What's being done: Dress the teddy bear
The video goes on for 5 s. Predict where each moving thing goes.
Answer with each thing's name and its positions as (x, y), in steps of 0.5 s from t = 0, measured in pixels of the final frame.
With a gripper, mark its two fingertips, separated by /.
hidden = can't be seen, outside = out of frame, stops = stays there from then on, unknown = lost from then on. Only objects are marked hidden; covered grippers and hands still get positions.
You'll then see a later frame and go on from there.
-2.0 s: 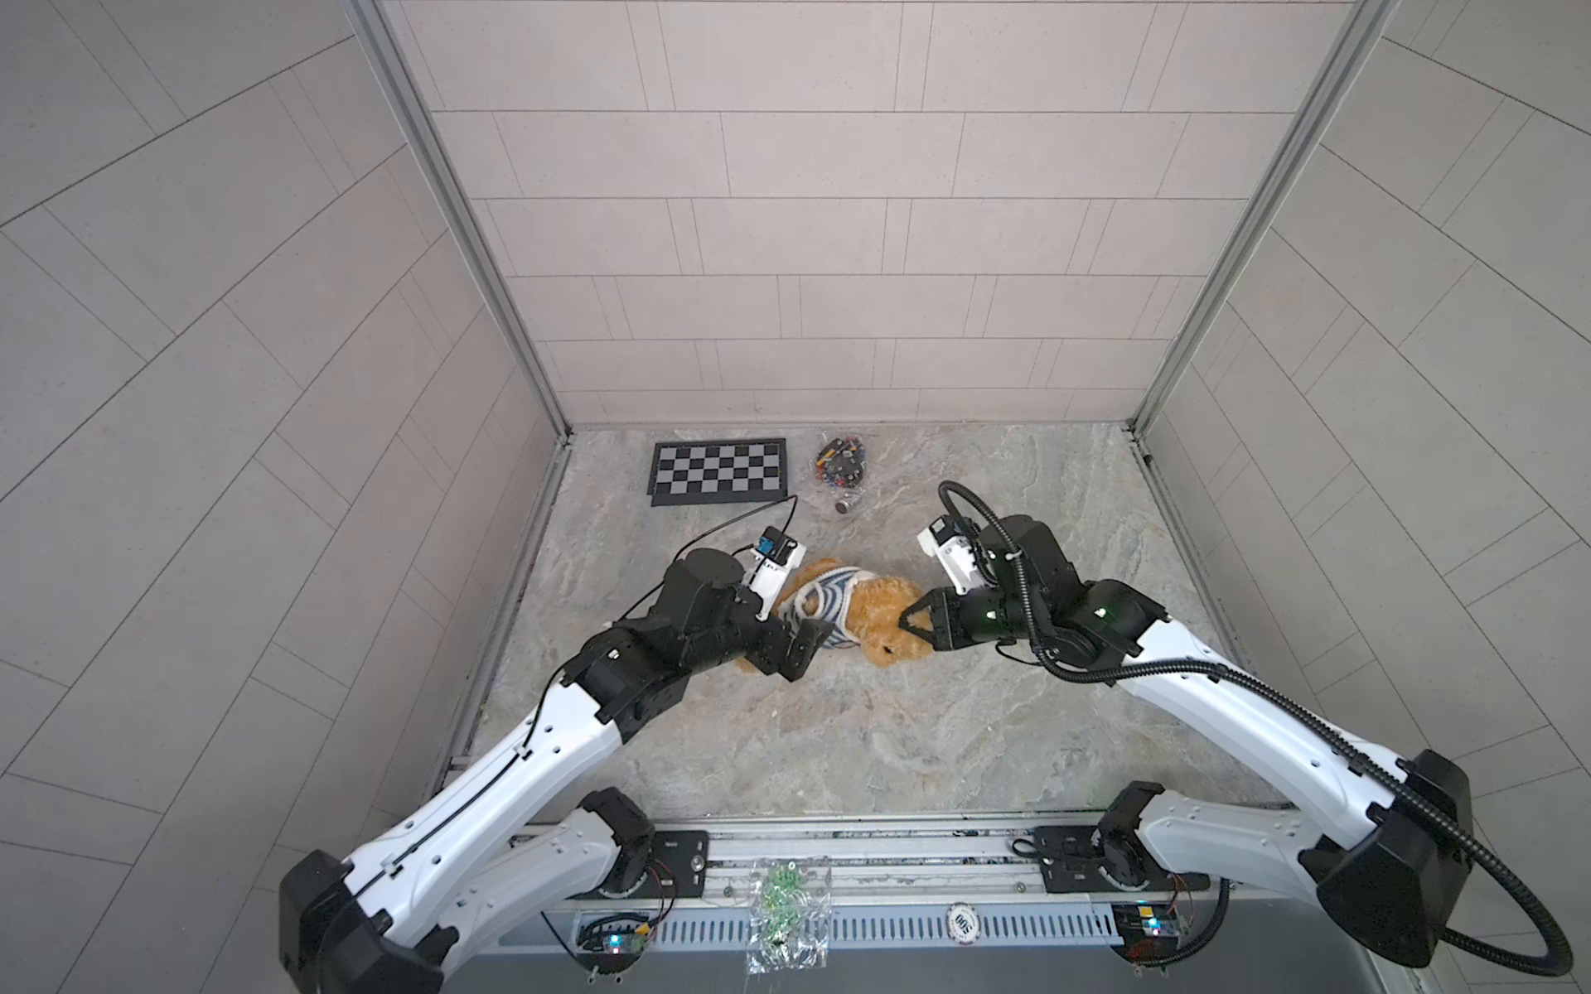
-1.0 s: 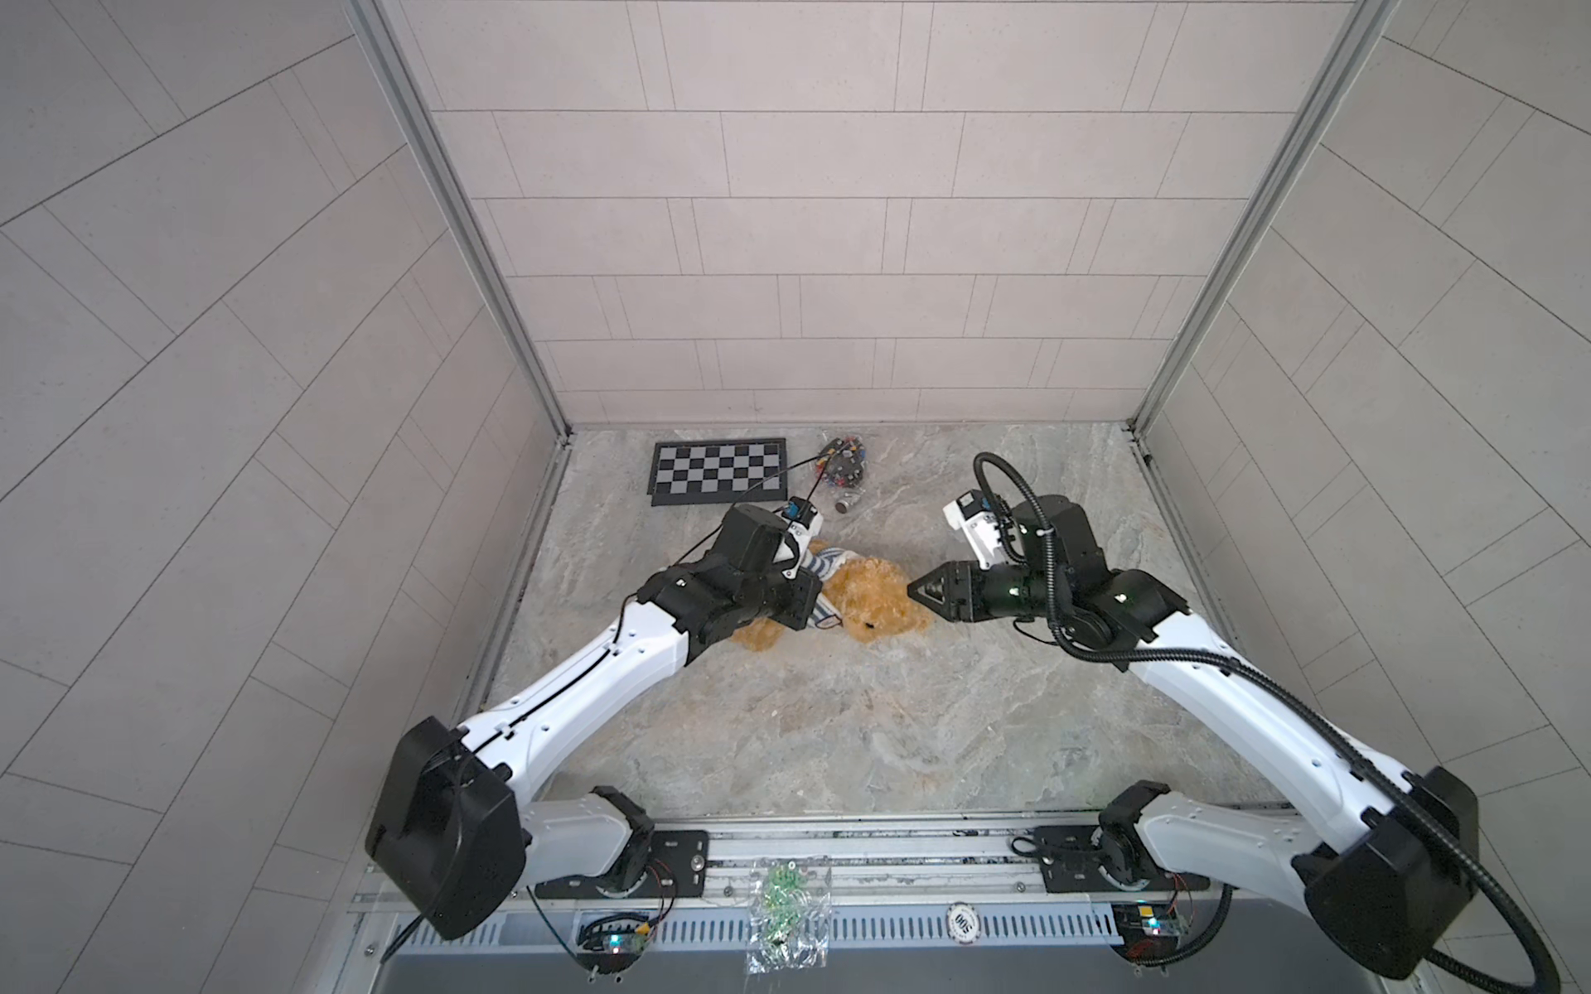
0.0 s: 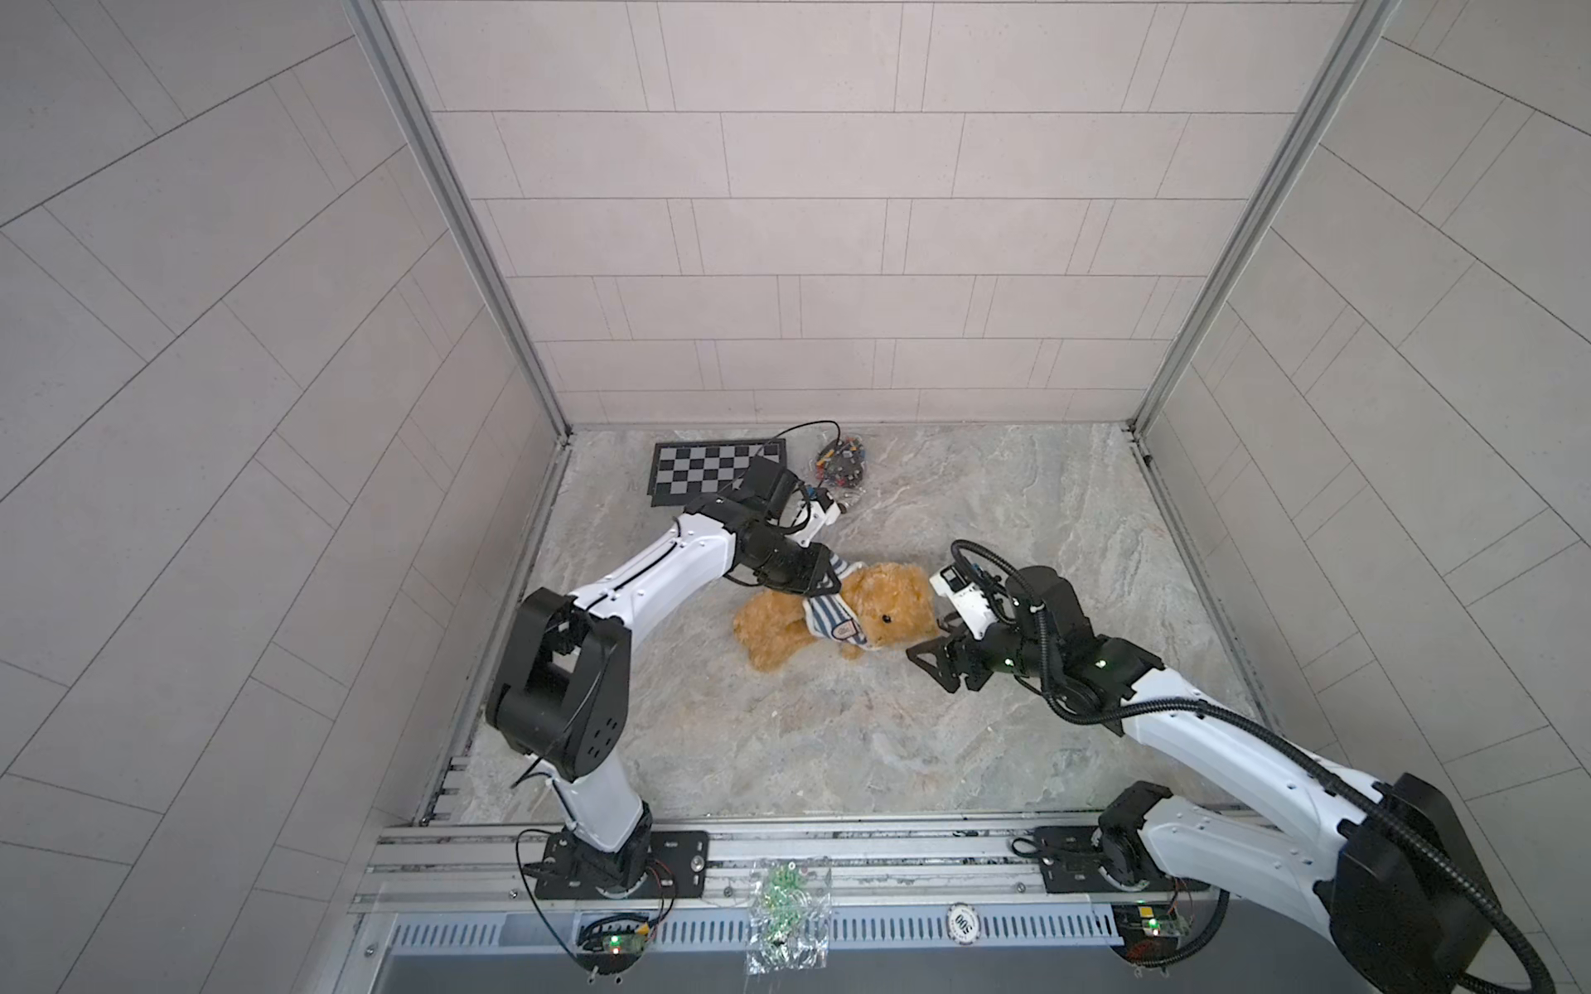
brown teddy bear: (835, 611) (838, 597) (841, 587) (849, 581) (855, 578) (854, 569) (850, 563) (854, 581) (862, 606) (870, 613) (877, 610)
blue and white striped sweater: (830, 601) (837, 590) (843, 578) (851, 565) (857, 560) (858, 555) (856, 550) (852, 575) (855, 602) stops
left gripper: (840, 579)/(830, 591) (843, 553)/(837, 567) (840, 531)/(834, 550) (846, 548)/(837, 574) (862, 567)/(851, 591) (854, 544)/(847, 565) (845, 532)/(840, 552) (835, 547)/(830, 567) (830, 585)/(824, 606) (835, 603)/(828, 625) (842, 600)/(833, 622)
right gripper: (905, 651)/(947, 688) (905, 626)/(941, 660) (904, 605)/(935, 637) (906, 601)/(936, 632) (910, 612)/(938, 643) (905, 604)/(930, 631) (902, 596)/(925, 623) (896, 613)/(926, 649) (897, 640)/(930, 679) (904, 654)/(935, 691) (910, 652)/(937, 689)

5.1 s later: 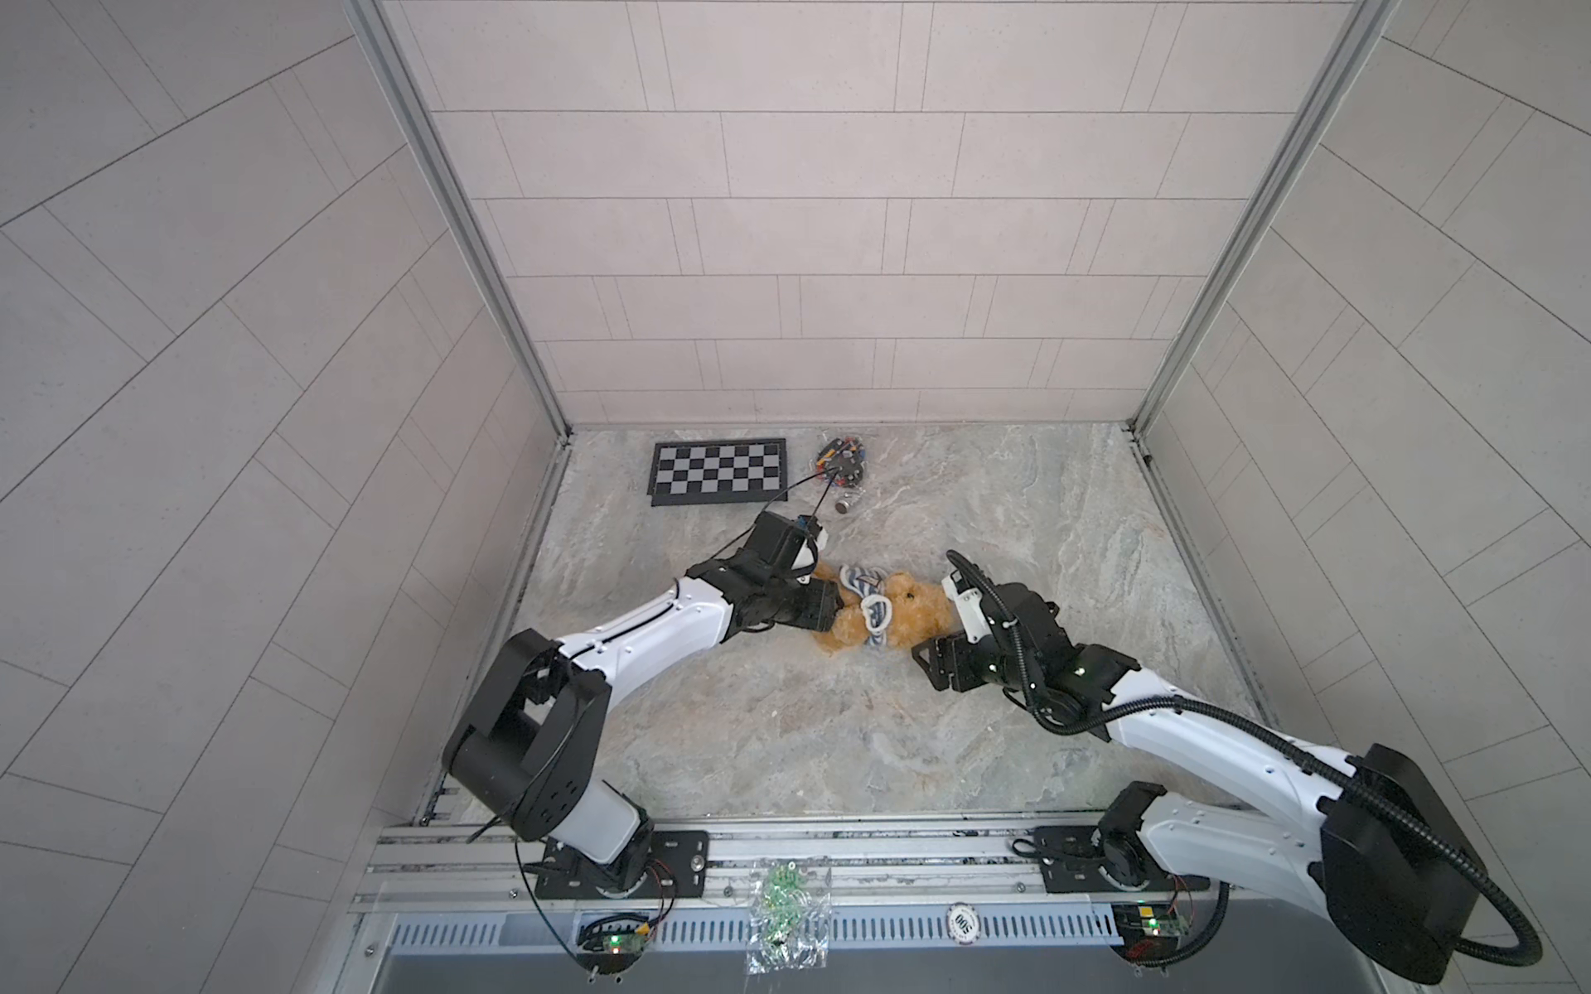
left gripper: (843, 599)/(833, 621) (841, 592)/(830, 617) (840, 587)/(828, 617) (856, 608)/(846, 636) (870, 621)/(863, 648) (881, 612)/(874, 636) (896, 605)/(888, 627) (888, 601)/(879, 623) (876, 601)/(866, 621) (853, 626)/(843, 649) (863, 636)/(850, 656)

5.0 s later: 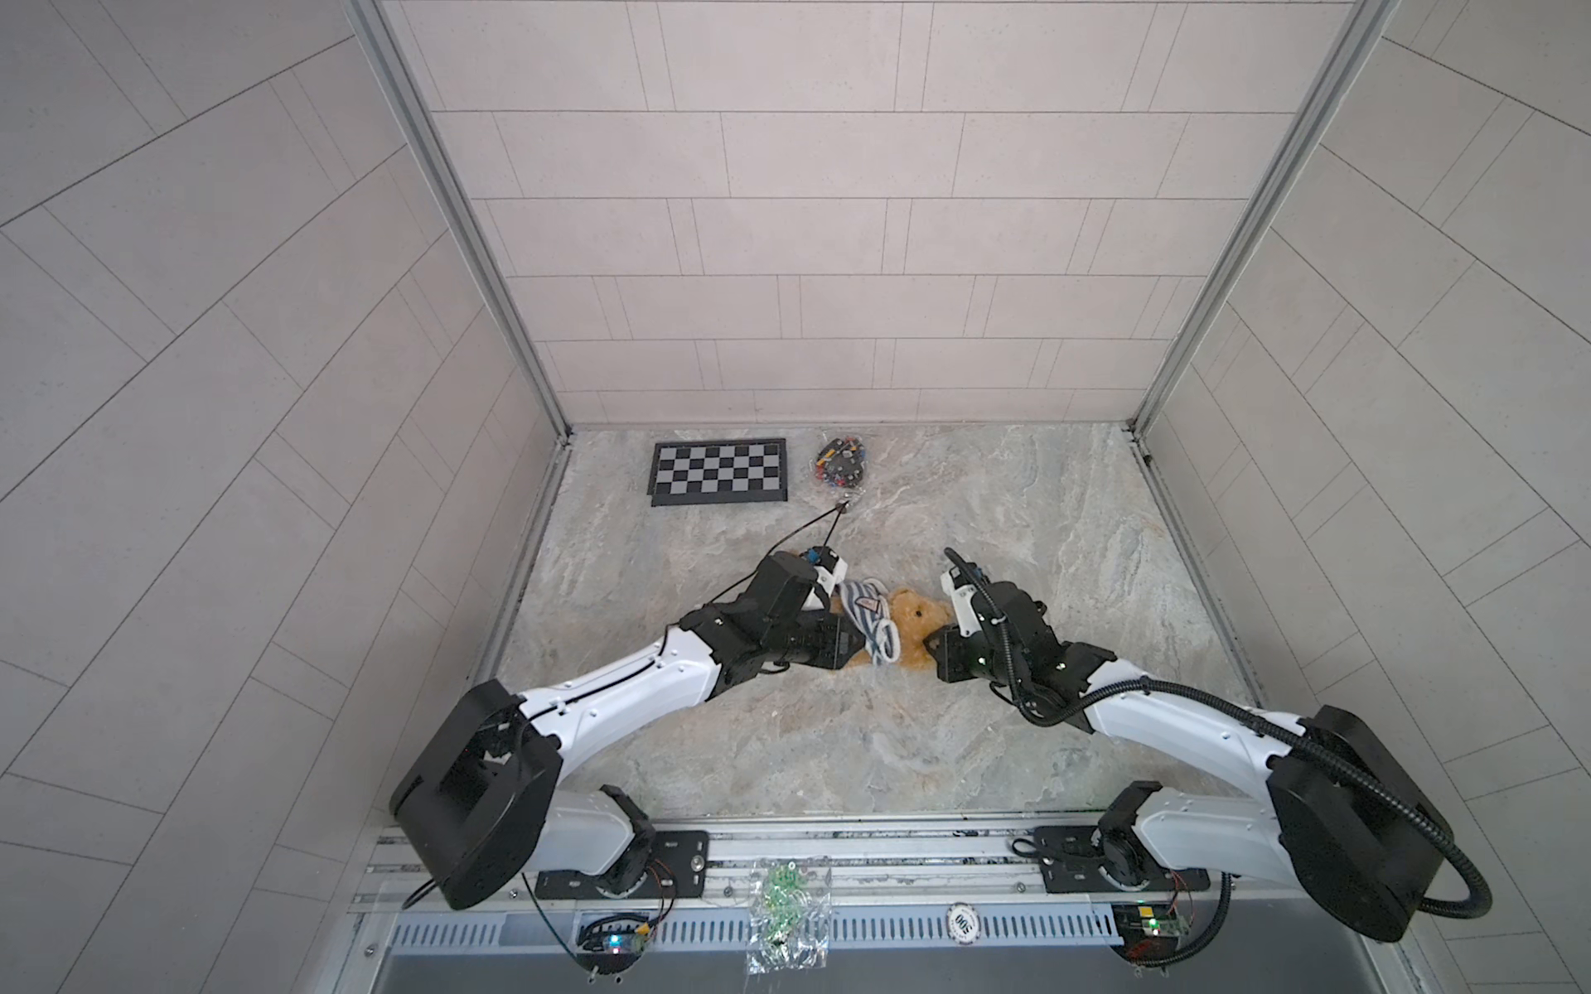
brown teddy bear: (873, 621) (875, 619) (880, 621) (886, 623) (890, 621) (894, 617) (890, 603) (867, 570) (866, 572) (869, 601) (877, 638)
blue and white striped sweater: (870, 619) (878, 616) (875, 621) (873, 625) (874, 624) (876, 621) (870, 608) (847, 577) (847, 578) (853, 601) (868, 634)
left gripper: (863, 636)/(850, 656) (878, 629)/(865, 649) (857, 635)/(845, 657) (837, 641)/(825, 666) (832, 653)/(817, 680) (834, 668)/(816, 698) (841, 667)/(820, 702) (852, 628)/(830, 675) (843, 620)/(821, 672) (843, 645)/(813, 695) (851, 663)/(820, 695)
right gripper: (927, 641)/(942, 676) (930, 641)/(942, 676) (939, 638)/(953, 675) (949, 635)/(963, 674) (951, 631)/(968, 670) (949, 627)/(969, 665) (941, 614)/(966, 652) (923, 588)/(956, 629) (922, 589)/(956, 630) (932, 596)/(961, 635) (940, 608)/(965, 646)

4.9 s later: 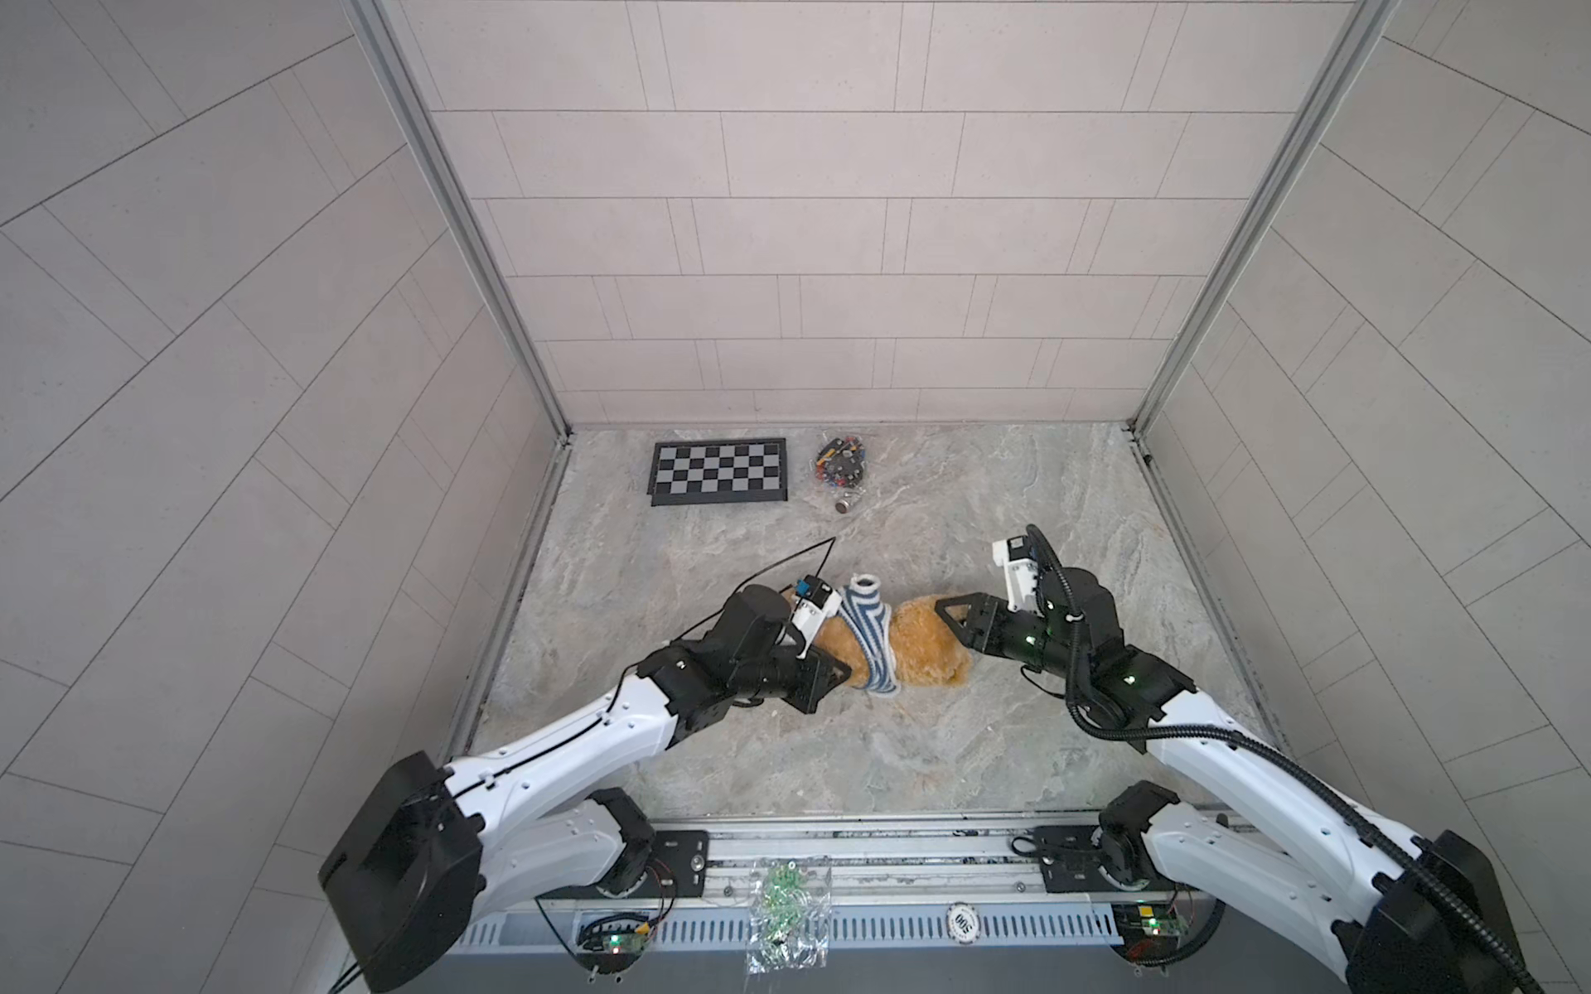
left gripper: (850, 668)/(815, 706) (853, 646)/(833, 666) (858, 636)/(838, 656) (858, 631)/(838, 654) (883, 631)/(865, 666) (897, 616)/(885, 654) (901, 618)/(888, 657) (885, 614)/(872, 654) (858, 620)/(846, 657) (870, 637)/(854, 670) (888, 632)/(874, 667)
right gripper: (935, 604)/(962, 641) (955, 621)/(974, 661) (915, 651)/(940, 686) (915, 644)/(940, 678) (917, 644)/(930, 681) (922, 639)/(935, 678) (924, 639)/(936, 680) (931, 643)/(944, 685) (937, 640)/(949, 684) stops

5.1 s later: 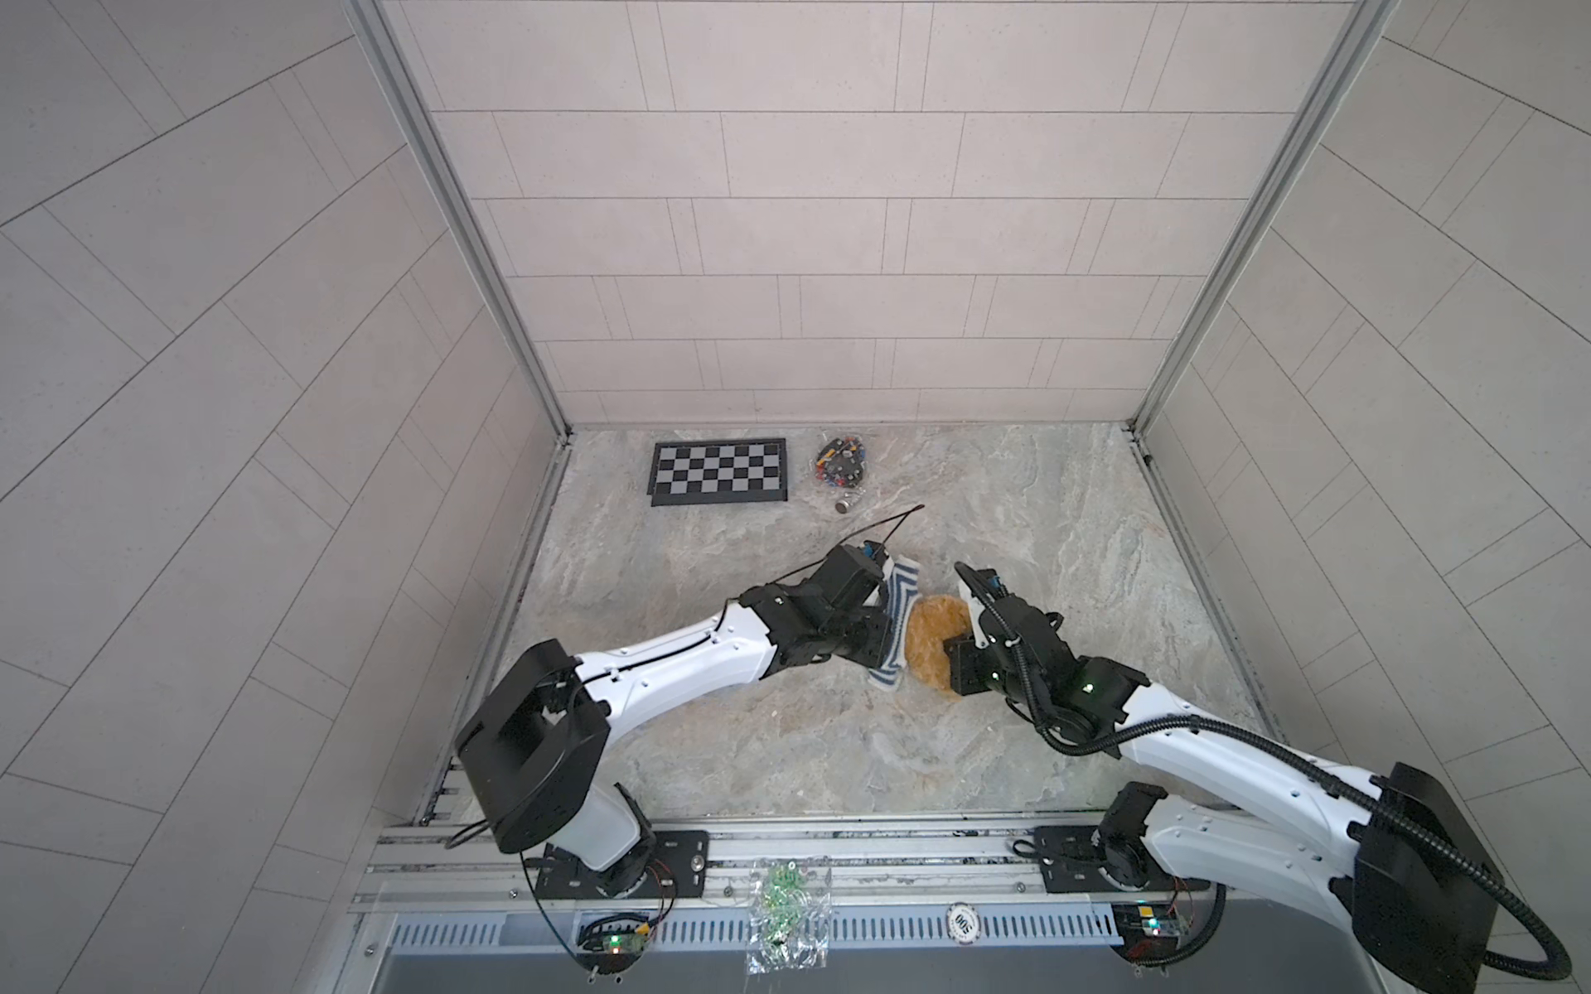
blue and white striped sweater: (890, 621) (892, 619) (890, 616) (885, 611) (890, 619) (879, 621) (875, 619) (855, 621) stops
left gripper: (892, 629)/(880, 663) (890, 621)/(878, 659) (885, 619)/(873, 656) (848, 611)/(835, 651) (863, 626)/(848, 661) (872, 633)/(857, 670) (868, 623)/(853, 660) (841, 611)/(828, 638) stops
right gripper: (945, 644)/(955, 688) (945, 641)/(957, 686) (945, 641)/(957, 686) (955, 639)/(967, 686) (955, 641)/(964, 686) (939, 639)/(956, 681) (932, 637)/(956, 673) (932, 648)/(969, 689) (927, 673)/(962, 718) (933, 663)/(960, 714) (927, 657)/(960, 707)

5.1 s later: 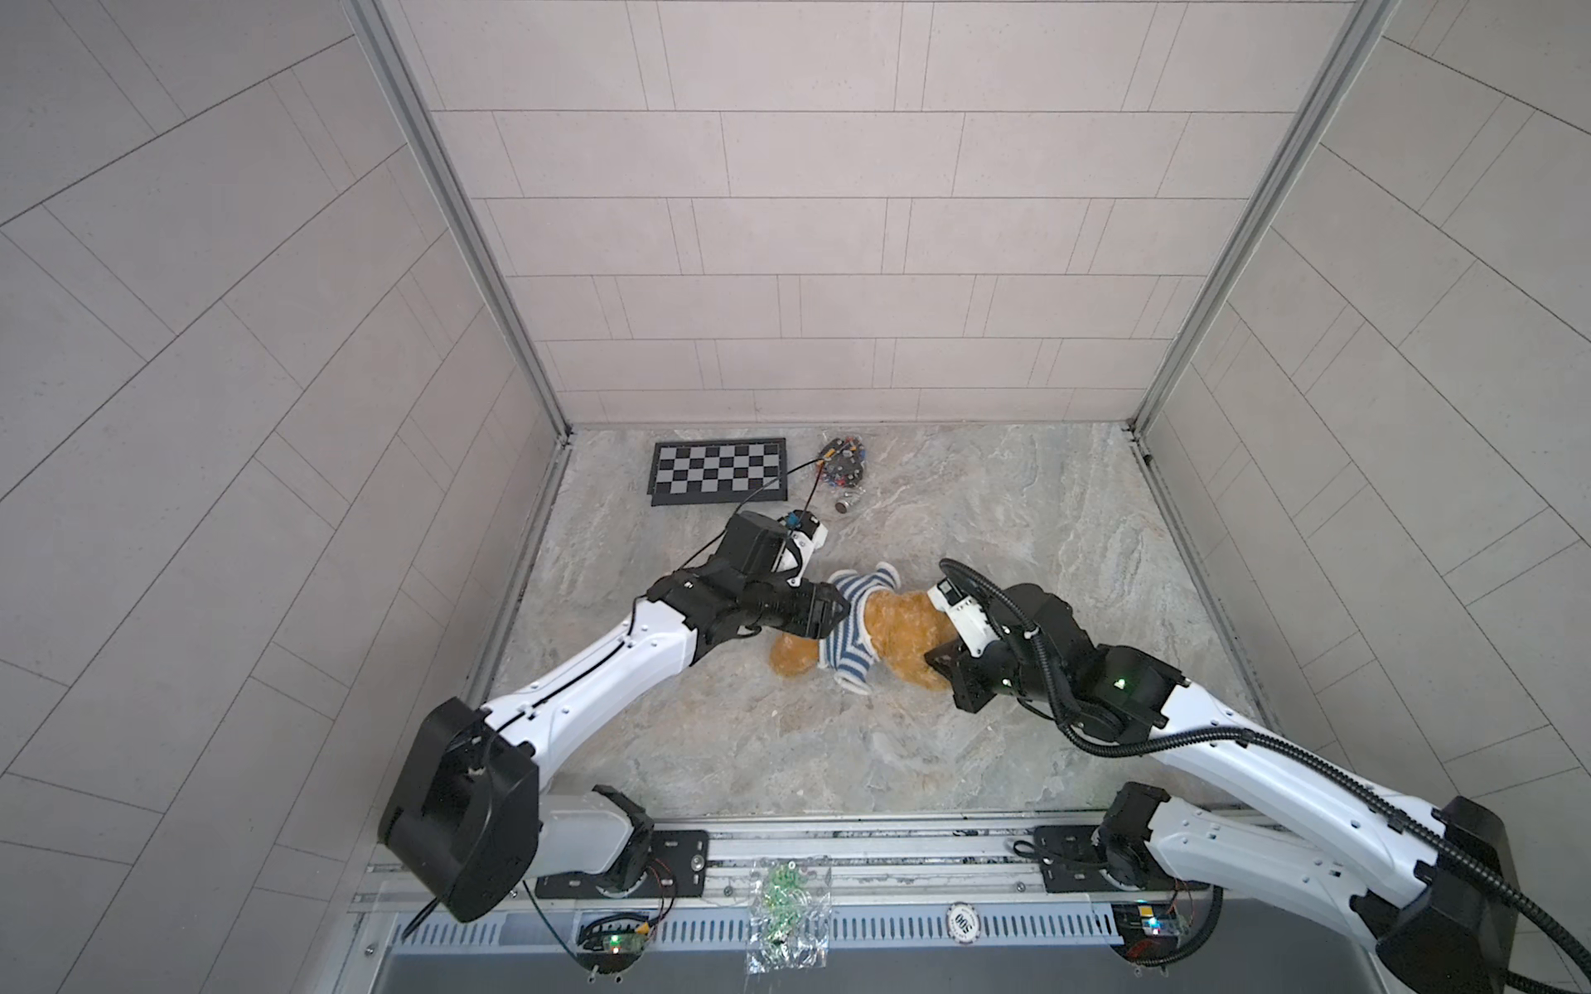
brown teddy bear: (870, 631) (887, 629) (885, 630) (884, 632) (893, 638) (908, 641) (929, 641) (926, 639) stops
blue and white striped sweater: (855, 626) (863, 619) (863, 619) (864, 620) (873, 625) (889, 626) (914, 619) (923, 623) (921, 621) stops
left gripper: (848, 604)/(830, 629) (845, 661)/(813, 706) (829, 667)/(806, 711) (817, 669)/(802, 714) (824, 661)/(807, 704) (834, 647)/(830, 685) (849, 626)/(874, 656) (856, 624)/(881, 656) (856, 622)/(871, 651) (855, 619)/(856, 646) (853, 617)/(841, 640)
right gripper: (925, 656)/(960, 706) (932, 651)/(967, 683) (931, 652)/(968, 683) (932, 651)/(971, 681) (945, 635)/(980, 667) (959, 625)/(996, 663) (974, 623)/(1021, 675) (974, 640)/(1013, 686) (976, 638)/(1009, 684) (979, 632)/(1006, 678) (981, 625)/(1003, 672)

